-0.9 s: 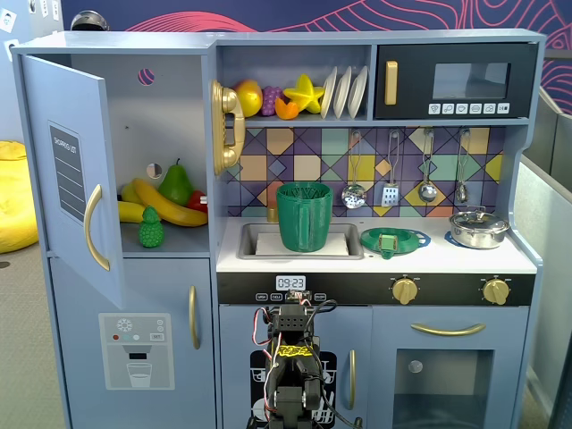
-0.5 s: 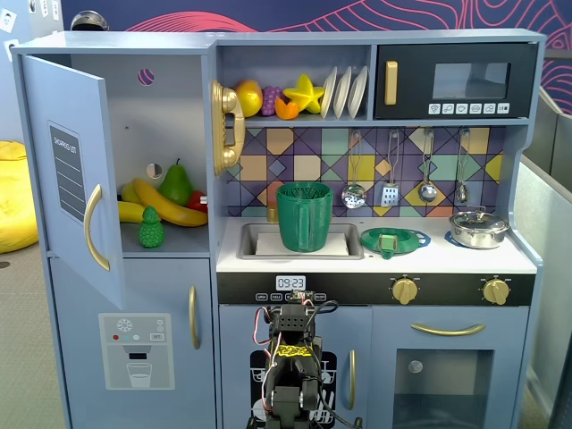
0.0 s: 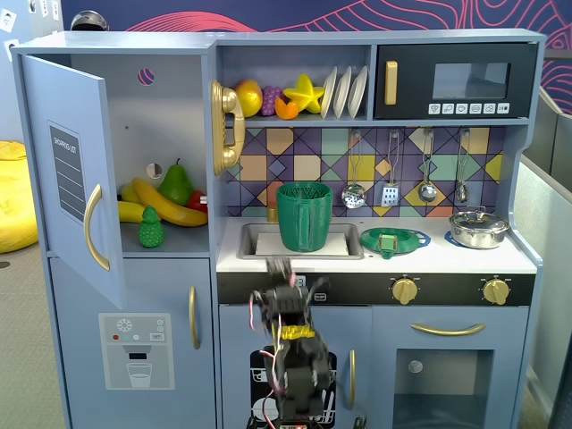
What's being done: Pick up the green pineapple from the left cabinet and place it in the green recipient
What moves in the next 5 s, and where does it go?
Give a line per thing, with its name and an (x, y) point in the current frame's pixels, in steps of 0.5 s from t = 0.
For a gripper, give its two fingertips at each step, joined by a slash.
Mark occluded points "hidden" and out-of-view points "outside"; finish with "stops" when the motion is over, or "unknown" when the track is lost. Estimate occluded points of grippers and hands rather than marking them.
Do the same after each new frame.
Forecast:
green toy pineapple: (151, 228) (151, 228) (151, 228) (151, 228) (151, 228) (151, 228) (151, 228) (152, 228) (153, 227) (150, 229) (195, 214)
gripper: (279, 325)/(280, 325) (233, 252)/(237, 250) (191, 213)/(218, 208) (172, 223)/(201, 216) (166, 237)/(197, 226) (167, 225)/(197, 215) (164, 217)/(194, 208) (160, 214)/(190, 205) (156, 217)/(170, 212) (147, 218)/(155, 213) (183, 204)/(191, 198)

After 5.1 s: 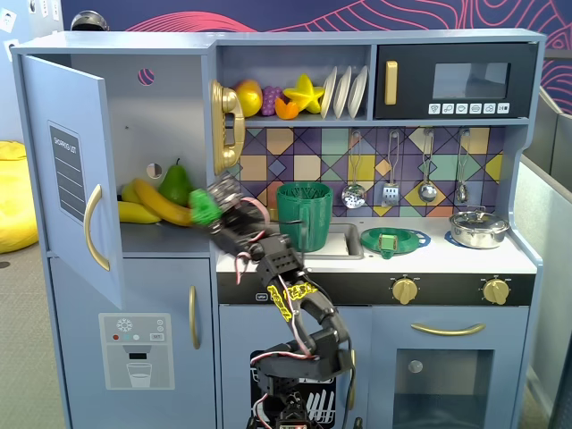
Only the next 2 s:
gripper: (202, 198)/(211, 193) (288, 161)/(297, 161) (299, 160)/(313, 160) (300, 160)/(323, 158) (306, 230)/(325, 229)

